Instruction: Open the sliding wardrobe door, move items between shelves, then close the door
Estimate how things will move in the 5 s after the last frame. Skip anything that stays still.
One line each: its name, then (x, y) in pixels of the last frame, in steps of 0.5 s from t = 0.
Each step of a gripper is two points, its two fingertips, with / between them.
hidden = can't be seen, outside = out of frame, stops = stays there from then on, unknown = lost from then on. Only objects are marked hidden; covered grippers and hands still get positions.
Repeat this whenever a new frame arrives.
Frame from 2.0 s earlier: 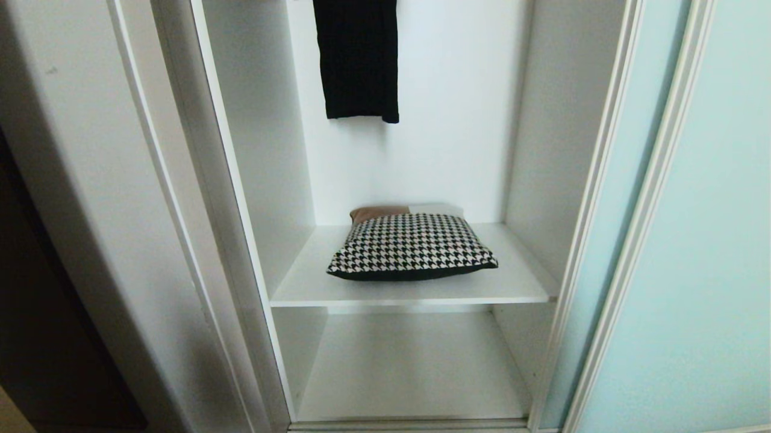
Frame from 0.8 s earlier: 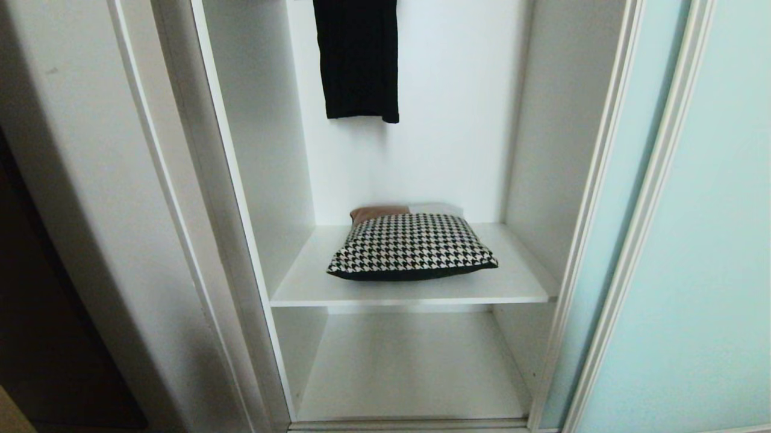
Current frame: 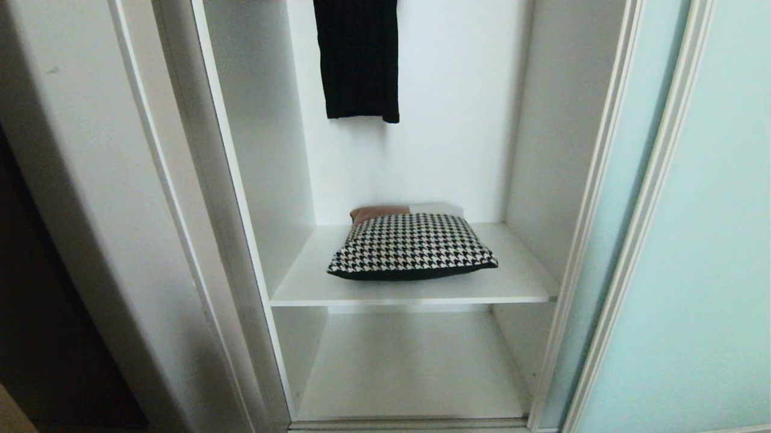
robot's right gripper: outside (613, 219)/(614, 219) (509, 235)/(509, 236) (473, 240)/(490, 249) (478, 254)/(506, 268) (471, 250)/(501, 265) (472, 251)/(503, 266) (471, 246)/(501, 260) (476, 245)/(505, 259) (481, 247)/(500, 256) (490, 253)/(491, 253)

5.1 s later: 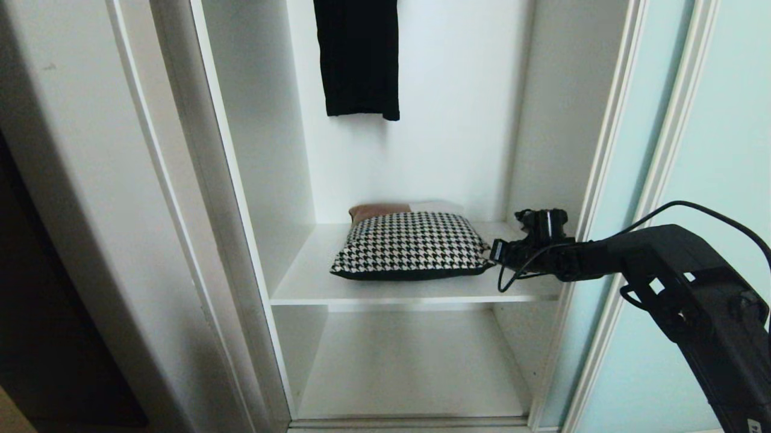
houndstooth patchwork cushion: (411, 242) (419, 246) (424, 248) (430, 250) stops
robot's left gripper: outside outside outside/(44, 418) (148, 232)/(211, 226) (298, 231)/(346, 218) (329, 267)/(370, 254) (338, 276)/(373, 263) (344, 268)/(376, 257) (347, 268)/(377, 257) (354, 266)/(370, 260) (361, 270)/(362, 270)
robot's right gripper: (490, 255)/(491, 256) (502, 258)/(503, 258) (510, 264)/(511, 265) (516, 262)/(516, 262) (515, 256)/(516, 256) (513, 257)/(514, 258) stops

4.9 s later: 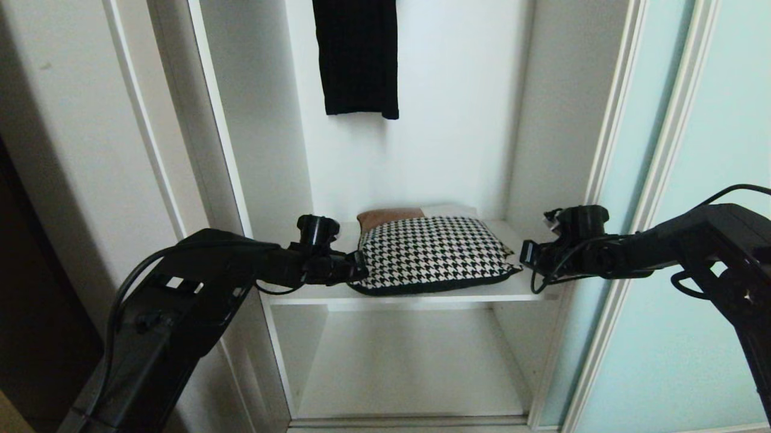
houndstooth patchwork cushion: (429, 251) (430, 253) (434, 256) (437, 268) (440, 280) (444, 295) (448, 316) (449, 342) (449, 347) stops
robot's left gripper: (362, 270)/(363, 269) (357, 267)/(357, 267) (362, 262)/(363, 262) (358, 256)/(359, 255) (353, 256)/(354, 256) (347, 270)/(348, 269) (346, 269)/(347, 269) (341, 291)/(343, 291) stops
robot's right gripper: (513, 261)/(514, 262) (514, 262)/(515, 262) (517, 254)/(518, 254) (525, 260)/(526, 261) (536, 270)/(536, 270) (549, 285)/(550, 285) (561, 299)/(561, 299) (566, 306)/(566, 307) stops

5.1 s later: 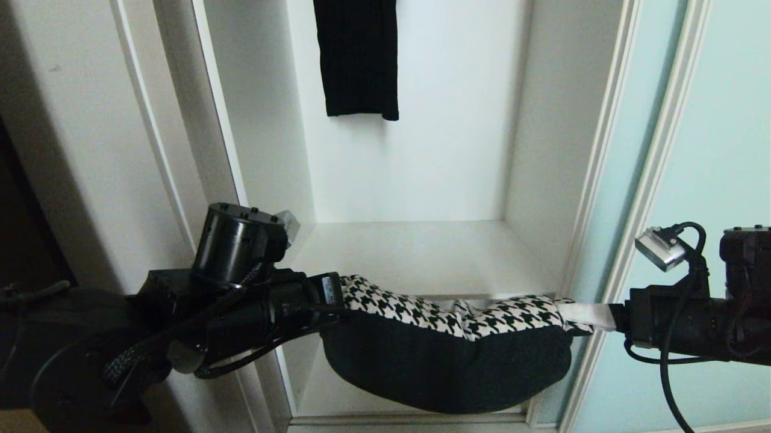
houndstooth patchwork cushion: (447, 349) (446, 355) (446, 355) (446, 354) (446, 352) (447, 349) (448, 346) (447, 344) (447, 338) (441, 317) (435, 296)
robot's right gripper: (560, 310)/(561, 310) (560, 312)/(560, 313) (559, 314)/(559, 315) (558, 315)/(559, 315) (557, 315)/(558, 315) (557, 315)/(558, 315) (557, 315)/(558, 315) (557, 316)/(558, 316) (557, 316)/(558, 317) (555, 314)/(556, 314) (539, 293)/(539, 293)

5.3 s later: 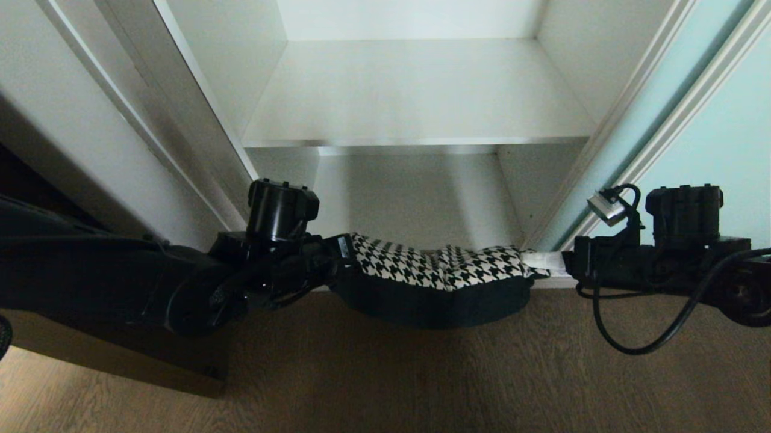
houndstooth patchwork cushion: (431, 283) (418, 242) (408, 230) (404, 233) (403, 237) stops
robot's left gripper: (343, 252)/(344, 252) (331, 214)/(332, 213) (320, 203)/(322, 203) (323, 233)/(324, 233) (328, 258)/(329, 258) (326, 256)/(327, 256) (325, 252)/(326, 252) (317, 255)/(332, 254) (314, 264)/(343, 262) (360, 301)/(362, 301) (360, 308)/(360, 308)
robot's right gripper: (526, 260)/(527, 261) (507, 221)/(508, 221) (486, 213)/(486, 213) (481, 227)/(482, 227) (480, 245)/(481, 245) (480, 257)/(481, 257) (479, 265)/(480, 265) stops

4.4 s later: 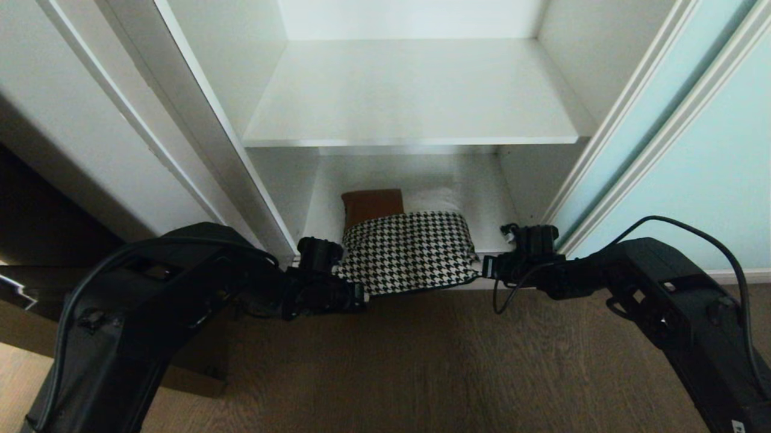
robot's left gripper: (352, 297)/(365, 296) (361, 308)/(361, 308) (357, 294)/(358, 294) (355, 285)/(355, 285) (349, 285)/(349, 286) (345, 284)/(345, 284) (345, 273)/(345, 272) (350, 296)/(351, 296) (353, 293)/(354, 293) (352, 284)/(353, 284) (352, 284)/(353, 284)
robot's right gripper: (477, 267)/(478, 267) (476, 266)/(477, 266) (477, 264)/(477, 264) (477, 264)/(477, 264) (472, 261)/(483, 263) (466, 263)/(488, 267) (466, 273)/(484, 276) (469, 285)/(470, 285) stops

